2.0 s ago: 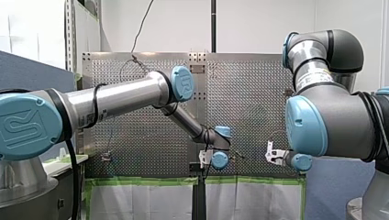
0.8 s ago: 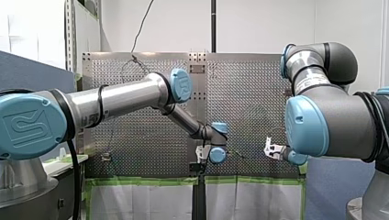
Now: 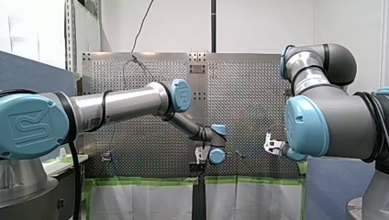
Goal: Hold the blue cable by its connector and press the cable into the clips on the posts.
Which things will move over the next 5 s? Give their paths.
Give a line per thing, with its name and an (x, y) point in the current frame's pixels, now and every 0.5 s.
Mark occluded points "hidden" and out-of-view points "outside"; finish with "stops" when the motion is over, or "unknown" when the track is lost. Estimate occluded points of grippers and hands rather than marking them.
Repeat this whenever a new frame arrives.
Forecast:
robot's left gripper: (218, 149) (221, 150) (225, 141) (216, 157) (227, 156) (236, 157) (238, 158) (241, 159) (240, 159) (240, 159) (249, 146)
robot's right gripper: (274, 145) (274, 150) (273, 151) (271, 153) (271, 153) (271, 153) (271, 153) (270, 153) (268, 152) (267, 152) (265, 152)

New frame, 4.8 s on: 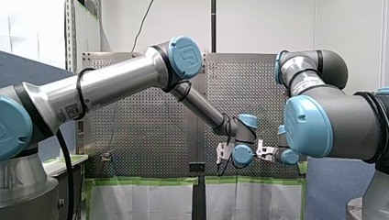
robot's left gripper: (246, 152) (244, 135) (237, 122) (224, 110) (214, 99) (209, 93) (204, 86) (201, 100) (194, 112) (188, 121) (188, 121)
robot's right gripper: (266, 153) (264, 153) (261, 153) (260, 153) (263, 155) (262, 155) (262, 155) (264, 154) (268, 145) (267, 140) (267, 140)

